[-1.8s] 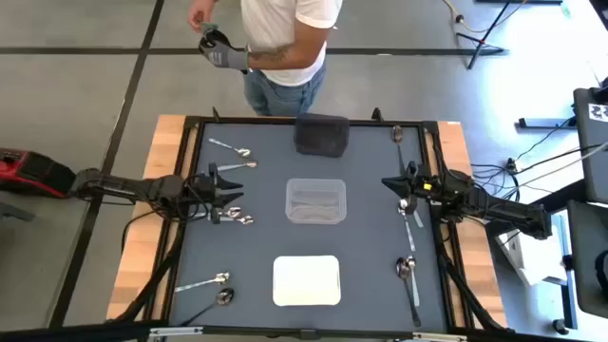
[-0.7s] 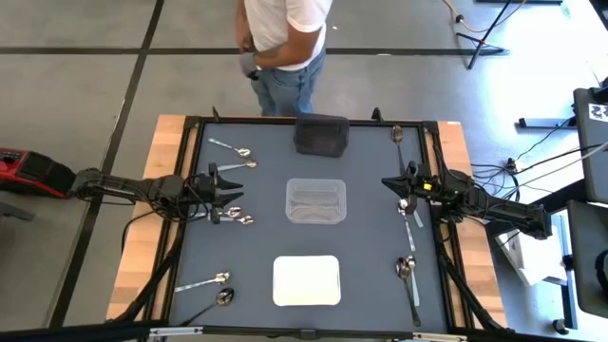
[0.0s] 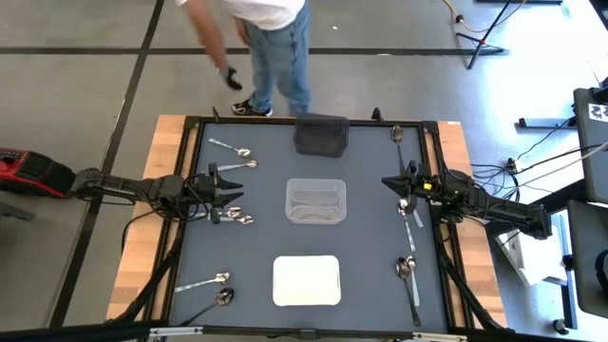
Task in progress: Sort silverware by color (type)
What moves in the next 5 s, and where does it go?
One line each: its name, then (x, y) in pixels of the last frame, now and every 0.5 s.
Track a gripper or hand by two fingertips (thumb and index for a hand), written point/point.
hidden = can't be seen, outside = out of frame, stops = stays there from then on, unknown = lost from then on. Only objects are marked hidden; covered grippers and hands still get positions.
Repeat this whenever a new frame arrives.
black spoon: (399, 148) (399, 148) (399, 148) (399, 148) (399, 148) (399, 148) (397, 148) (388, 137) (368, 114) (339, 120) (329, 123)
hand on the left: (250, 41)/(247, 46) (237, 39)/(238, 44) outside outside outside outside outside outside outside outside outside
robot's right gripper: (383, 180)/(383, 180) (387, 164)/(387, 163) (399, 144)/(399, 143) (401, 145)/(403, 144) (397, 149)/(404, 146) (397, 153)/(404, 150) (394, 153)/(395, 153) (391, 140)/(391, 140) (367, 119)/(367, 119) (337, 124)/(337, 124) (327, 124)/(327, 124)

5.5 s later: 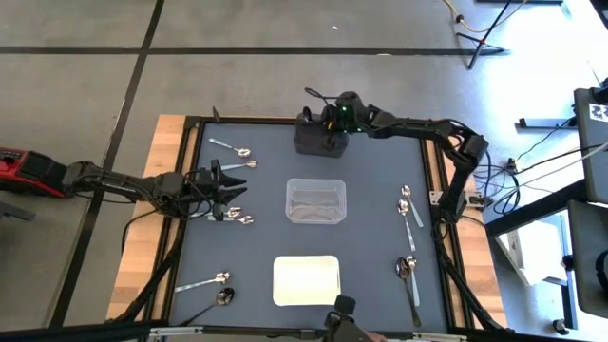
black spoon: (211, 305) (211, 305) (211, 305) (211, 305) (211, 305) hidden hidden hidden (219, 300) (240, 277) (263, 251)
robot's left gripper: (246, 182)/(247, 188) (246, 179)/(247, 186) (251, 183)/(252, 194) (266, 202)/(267, 214) (261, 253)/(262, 265) (213, 310)/(220, 319) (203, 309)/(210, 318) (207, 309)/(209, 312) (215, 305)/(216, 306) (247, 282)/(247, 283) (274, 238)/(275, 238)
robot's right gripper: (317, 126)/(317, 126) (319, 128)/(322, 122) (314, 152)/(315, 143) (320, 205)/(319, 194) (332, 248)/(328, 238) (336, 260)/(333, 249) (336, 259)/(333, 248) (337, 259)/(333, 249) (337, 258)/(334, 247) (334, 253)/(331, 236) (327, 244)/(325, 227)

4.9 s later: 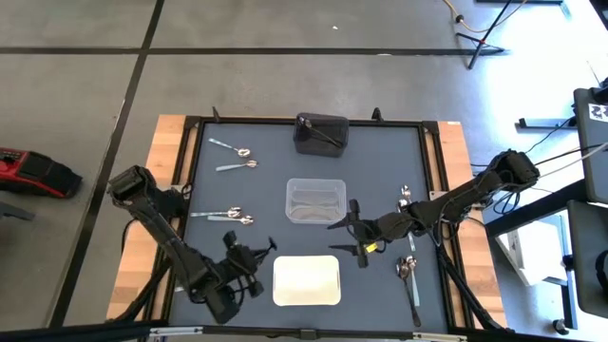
black spoon: (257, 259) (280, 228) (291, 215) (291, 215) (302, 189) (317, 154) (328, 124) (319, 132) stops
robot's left gripper: (269, 249)/(270, 250) (289, 219)/(290, 219) (297, 207)/(297, 208) (297, 209)/(298, 210) (287, 209)/(290, 215) (265, 213)/(269, 219) (266, 217)/(271, 223) (267, 217)/(271, 223) (272, 227)/(276, 234) (279, 249)/(282, 256) (283, 253)/(285, 260)
robot's right gripper: (329, 246)/(327, 230) (321, 227)/(321, 213) (306, 214)/(309, 201) (299, 204)/(300, 200) (307, 179)/(307, 178) (325, 118)/(325, 118) (331, 114)/(331, 114) (327, 120)/(329, 117) (330, 137)/(333, 128) (348, 198)/(348, 187) (385, 266)/(385, 255)

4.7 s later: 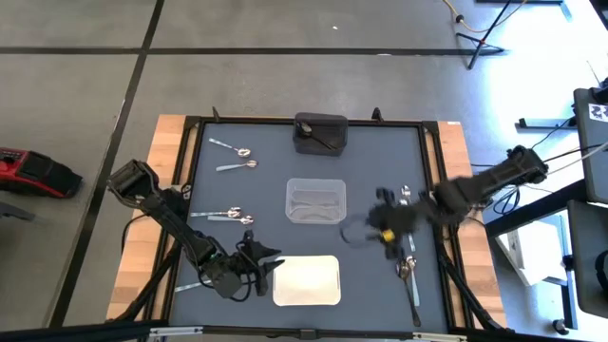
robot's left gripper: (282, 253)/(285, 261) (284, 252)/(286, 260) (285, 252)/(287, 259) (285, 252)/(287, 260) (285, 252)/(287, 260) (285, 258)/(287, 265) (285, 257)/(287, 265) (281, 244)/(282, 252) (277, 225)/(278, 234) (273, 219)/(275, 227) (271, 214)/(274, 221)
robot's right gripper: (367, 238)/(365, 226) (403, 286)/(405, 276) (404, 288)/(408, 279) (403, 287)/(407, 279) (400, 281)/(400, 280) (385, 276)/(385, 276) (366, 243)/(366, 243) (351, 204)/(351, 204) (333, 164)/(333, 164) (323, 134)/(323, 134) (325, 134)/(325, 134)

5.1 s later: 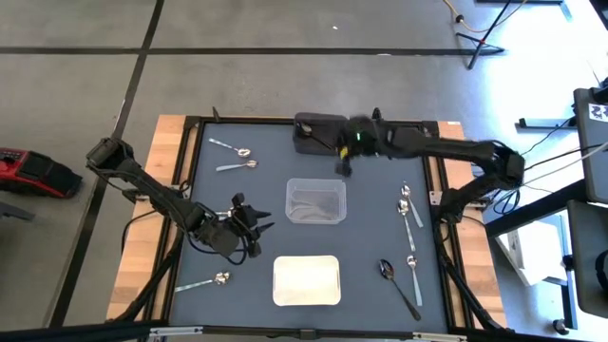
black spoon: (398, 286) (398, 286) (398, 286) (398, 286) (395, 279) (382, 249) (363, 191) (344, 133) (333, 124) (325, 130) (320, 134)
robot's right gripper: (330, 148)/(330, 148) (375, 231)/(375, 231) (394, 283)/(398, 276) (394, 289)/(398, 282) (394, 284)/(394, 283) (374, 256)/(374, 256) (349, 198)/(349, 197) (330, 138)/(330, 138) (326, 121)/(326, 121) (327, 131)/(329, 127) (350, 156)/(353, 147)

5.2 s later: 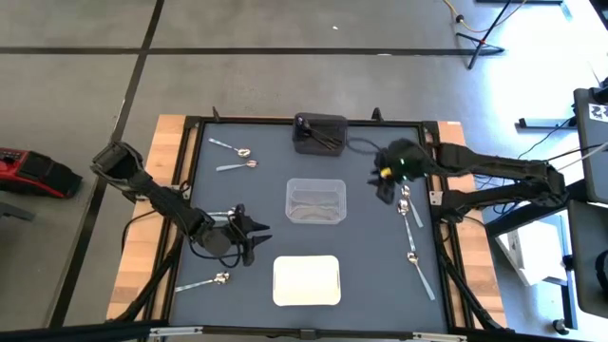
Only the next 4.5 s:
silver spoon with pale handle: (407, 223) (407, 223) (407, 223) (406, 225) (398, 221) (384, 213) (346, 198) (329, 197) (321, 203) (315, 209)
robot's right gripper: (368, 182)/(371, 174) (393, 219)/(399, 214) (402, 223)/(409, 218) (402, 223)/(405, 220) (397, 220)/(397, 219) (382, 210)/(382, 210) (333, 196)/(333, 196) (312, 200)/(313, 199) stops

